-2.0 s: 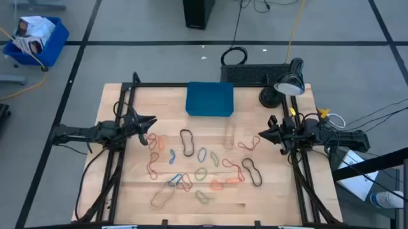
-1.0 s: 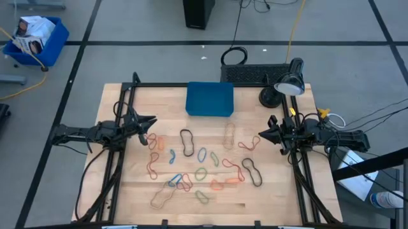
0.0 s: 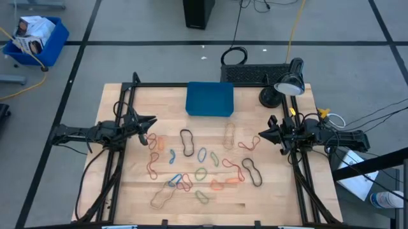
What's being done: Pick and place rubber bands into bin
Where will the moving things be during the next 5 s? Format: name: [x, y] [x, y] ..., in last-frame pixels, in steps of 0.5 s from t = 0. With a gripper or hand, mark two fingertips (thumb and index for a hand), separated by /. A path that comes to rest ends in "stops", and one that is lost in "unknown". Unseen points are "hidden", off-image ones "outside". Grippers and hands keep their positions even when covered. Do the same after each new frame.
tan rubber band: [229, 136] [229, 136] [229, 136] [229, 136] [229, 136] [229, 136] [229, 136] [229, 136] [229, 136] [222, 123] [208, 96]
robot's left gripper: [156, 117]/[157, 119] [156, 117]/[157, 119] [156, 117]/[157, 119] [156, 117]/[157, 119] [156, 117]/[157, 119] [158, 123]/[159, 126] [160, 129]/[160, 132] [160, 136]/[159, 137] stops
robot's right gripper: [260, 134]/[260, 134] [260, 134]/[260, 134] [264, 148]/[264, 148] [260, 141]/[259, 141] [247, 136]/[247, 134] [238, 139]/[239, 136] [229, 145]/[230, 139] [227, 149]/[227, 144] [227, 148]/[227, 147] [214, 143]/[214, 143] [209, 90]/[209, 90]

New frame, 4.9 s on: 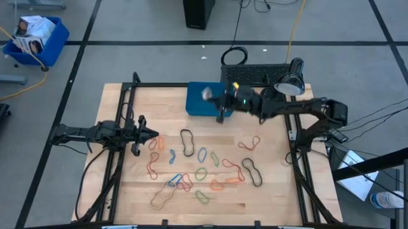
tan rubber band: [208, 95] [210, 101] [212, 100] [215, 104] stops
blue rubber band: [202, 155] [202, 155] [202, 155] [202, 155] [202, 155] [202, 155] [202, 131] [206, 109] [210, 99] [210, 103] [210, 104]
robot's left gripper: [159, 134]/[159, 135] [159, 133]/[159, 134] [159, 133]/[159, 134] [159, 133]/[159, 134] [159, 131]/[158, 132] [160, 132]/[160, 133] [161, 132]/[161, 133] [163, 129]/[163, 130] [167, 129]/[167, 130] [168, 128]/[168, 129] [151, 133]/[152, 134]
robot's right gripper: [206, 98]/[206, 98] [213, 97]/[213, 97] [213, 97]/[215, 94] [215, 121]/[216, 113] [200, 158]/[199, 152] [200, 163]/[199, 158] [199, 150]/[199, 150] [205, 98]/[205, 98] [208, 98]/[209, 96] [209, 96]/[212, 88] [224, 146]/[224, 139]

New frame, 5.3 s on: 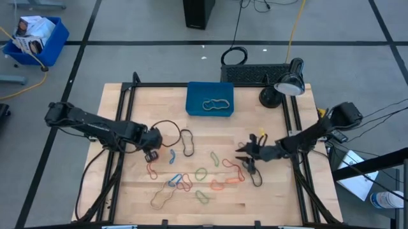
orange rubber band: hidden hidden hidden hidden [213, 96] hidden [205, 108] stops
robot's left gripper: [152, 145]/[152, 145] [161, 142]/[165, 147] [160, 144]/[162, 150] [164, 144]/[164, 144] [206, 109]/[206, 109] [207, 95]/[208, 97] [191, 90]/[197, 98] [172, 106]/[175, 110] [163, 150]/[165, 153] [155, 176]/[155, 180] [155, 174]/[155, 178]

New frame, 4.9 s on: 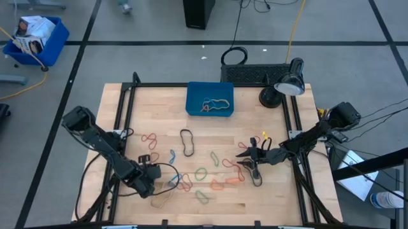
red rubber band: [153, 165] [153, 165] [153, 165] [153, 165] [153, 165] [164, 167] [182, 147] [200, 111] [203, 98] [206, 101] [208, 103]
hand on the left: outside outside outside outside [153, 1]/[160, 5] [175, 4]/[184, 15] outside outside outside [190, 0]/[194, 1] [189, 0]/[193, 2]
hand on the right: outside outside outside outside [212, 9]/[214, 13] [225, 24]/[227, 29] [245, 38]/[247, 43] [264, 43]/[265, 49] [260, 41]/[263, 46] [251, 42]/[254, 47] [248, 41]/[251, 44]
robot's left gripper: [154, 172]/[155, 179] [156, 178]/[156, 178] [159, 176]/[159, 176] [159, 175]/[159, 176] [161, 175]/[161, 175] [176, 176]/[176, 176] [194, 137]/[194, 137] [206, 102]/[206, 102] [201, 84]/[202, 84] [203, 90]/[205, 93] [187, 93]/[193, 100]

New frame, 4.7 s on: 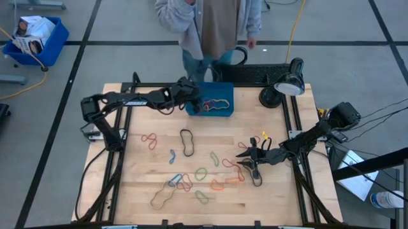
black rubber band: [252, 172] [252, 172] [252, 172] [252, 172] [252, 172] [252, 172] [252, 172] [253, 172] [248, 169] [235, 146] [224, 108]
hand on the left: [190, 0]/[194, 1] [188, 0]/[192, 2] [189, 0]/[193, 1] [188, 0]/[192, 1] [204, 16]/[209, 22] [210, 28]/[216, 32] [199, 11]/[207, 15] [192, 1]/[199, 4] [194, 11]/[200, 13] [195, 29]/[201, 34] [193, 29]/[198, 34]
hand on the right: [248, 44]/[251, 49] [247, 39]/[251, 41] [251, 39]/[252, 44] [249, 39]/[251, 44] [249, 38]/[251, 43] [243, 31]/[245, 37] [240, 39]/[243, 44] [238, 42]/[241, 47] [238, 39]/[240, 44] stops
robot's left gripper: [198, 89]/[203, 96] [187, 102]/[192, 108] [184, 124]/[187, 128] [178, 128]/[180, 133] [165, 134]/[167, 139] [161, 137]/[162, 141] stops
robot's right gripper: [236, 162]/[236, 157] [236, 162]/[236, 157] [236, 162]/[236, 157] [236, 162]/[236, 157] [236, 162]/[236, 157] [235, 165]/[234, 160] [238, 162]/[237, 157] [241, 166]/[241, 158] [244, 163]/[244, 162] [223, 143]/[223, 143] [223, 95]/[223, 95]

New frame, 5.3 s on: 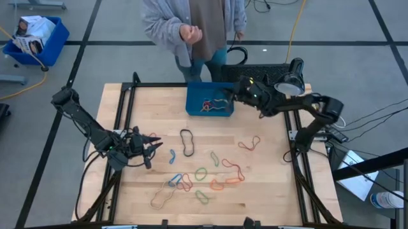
black rubber band: [187, 142] [187, 142] [187, 142] [187, 142] [187, 142] [187, 142] [187, 142] [187, 142] [192, 136] [206, 116] [200, 91]
hand on the left: [195, 27]/[201, 31] [226, 17]/[231, 21] [237, 4]/[243, 5] [223, 15]/[227, 17] [213, 40]/[211, 45] [208, 53]/[203, 60] [207, 57]/[202, 62] [201, 54]/[197, 58] [194, 46]/[191, 50] outside [159, 1]/[166, 9]
hand on the right: [237, 36]/[240, 41] [243, 17]/[246, 21] [272, 10]/[277, 15] [265, 14]/[270, 19] [254, 22]/[257, 26] outside outside outside [226, 9]/[232, 13] [218, 19]/[221, 23] [212, 38]/[217, 43]
robot's left gripper: [161, 138]/[163, 143] [162, 140]/[163, 144] [162, 140]/[164, 145] [173, 145]/[175, 150] [189, 143]/[191, 147] [191, 153]/[192, 158] [191, 151]/[192, 159] [191, 153]/[191, 155] [194, 151]/[194, 151] [208, 116]/[208, 116] [203, 89]/[203, 89]
robot's right gripper: [218, 87]/[218, 87] [219, 96]/[222, 92] [226, 112]/[228, 104] [236, 149]/[236, 144] [240, 150]/[240, 147] stops

